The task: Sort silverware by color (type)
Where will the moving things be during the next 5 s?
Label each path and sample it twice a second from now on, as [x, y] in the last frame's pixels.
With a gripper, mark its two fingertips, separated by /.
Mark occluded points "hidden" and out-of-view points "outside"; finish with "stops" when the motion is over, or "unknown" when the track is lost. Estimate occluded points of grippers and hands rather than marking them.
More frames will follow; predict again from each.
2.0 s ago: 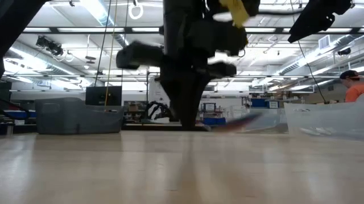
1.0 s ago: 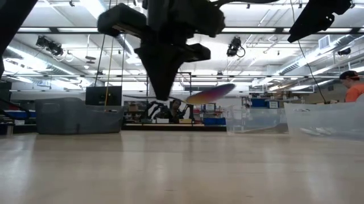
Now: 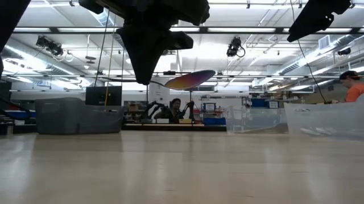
iridescent metal spoon: [163, 83] [166, 68] [167, 42] [162, 14] [157, 0] [156, 0] [154, 4] [144, 29] [129, 54] [116, 68] [106, 88]
robot's left gripper: [142, 83]/[141, 83] [144, 76]/[143, 75] [146, 57]/[145, 56] [153, 14]/[152, 14] outside outside outside [138, 24]/[138, 24] [121, 55]/[121, 55] [110, 68]/[110, 68] [99, 93]/[99, 93]

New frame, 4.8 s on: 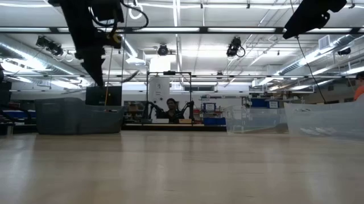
iridescent metal spoon: [109, 82] [101, 96] [94, 106] [91, 109] hidden hidden hidden hidden hidden hidden hidden
robot's left gripper: [102, 84]/[102, 84] [93, 98]/[94, 99] [84, 109]/[84, 109] [83, 110]/[83, 110] [81, 111]/[83, 112] [86, 106]/[90, 106] [128, 46]/[126, 40] [126, 27]/[122, 20] [108, 27]/[103, 18] [96, 30]/[91, 21] [92, 36]/[87, 28]
robot's right gripper: [285, 30]/[284, 39] [284, 29]/[283, 38] [282, 28]/[281, 37] [282, 27]/[281, 37] [282, 27]/[281, 37] [282, 27]/[281, 36] [282, 27]/[280, 36] outside/[273, 6] outside outside outside

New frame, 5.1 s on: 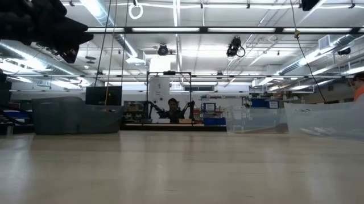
robot's left gripper: [93, 36]/[87, 28] [95, 48]/[92, 41] [99, 68]/[99, 66] [100, 59]/[100, 58] stops
robot's right gripper: outside outside outside [311, 9]/[294, 29] [311, 14]/[294, 34] stops

